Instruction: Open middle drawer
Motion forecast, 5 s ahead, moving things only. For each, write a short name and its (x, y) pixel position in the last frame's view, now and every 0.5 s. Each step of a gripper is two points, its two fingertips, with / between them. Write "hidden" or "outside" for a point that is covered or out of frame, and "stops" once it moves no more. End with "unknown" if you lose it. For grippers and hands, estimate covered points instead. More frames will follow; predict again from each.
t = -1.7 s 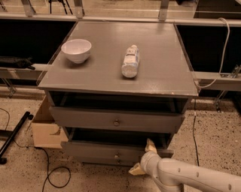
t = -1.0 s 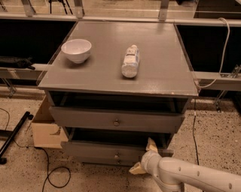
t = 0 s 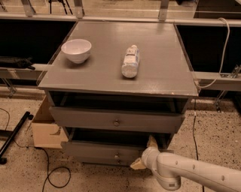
robot gripper: (151, 135)/(131, 166) (147, 138)/(132, 162) (144, 141)/(134, 157) (142, 143)/(136, 154) (144, 147)/(139, 156) (154, 161)/(151, 166) (158, 166)/(156, 169) (159, 164)/(154, 172) (165, 157)/(149, 180) (169, 151)/(146, 185) (166, 148)/(144, 182)

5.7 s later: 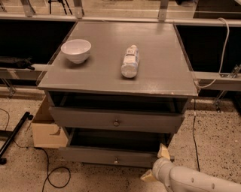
robot gripper: (161, 144)/(141, 178) (158, 144)/(142, 181) (156, 144)/(145, 183) (153, 144)/(143, 182) (147, 144)/(140, 183) (144, 144)/(137, 184) (142, 144)/(136, 184) (139, 141)/(135, 180) (137, 138)/(134, 177) (137, 141)/(134, 173) (136, 144)/(134, 169)

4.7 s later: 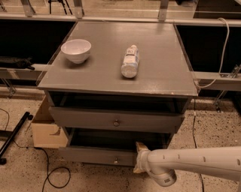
gray wooden drawer: (116, 147) (116, 147) (116, 147) (116, 148) (116, 150) (116, 151) (116, 151) (116, 152) stops
robot gripper: (136, 142)/(134, 172) (136, 145)/(134, 167) (136, 148)/(134, 163) (136, 149)/(134, 164) (136, 153)/(134, 167) (136, 155)/(134, 169) (136, 155)/(134, 170) (136, 156)/(135, 171) (136, 159)/(135, 173) stops

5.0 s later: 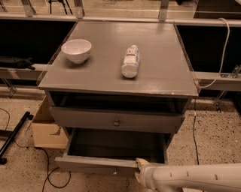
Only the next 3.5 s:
gray wooden drawer: (116, 153) (116, 154) (116, 156) (115, 157) (115, 159) stops
robot gripper: (136, 159)/(135, 173) (136, 161)/(135, 175) (136, 162)/(134, 176) (136, 164)/(134, 179) (136, 168)/(134, 183) (137, 169)/(135, 184) stops

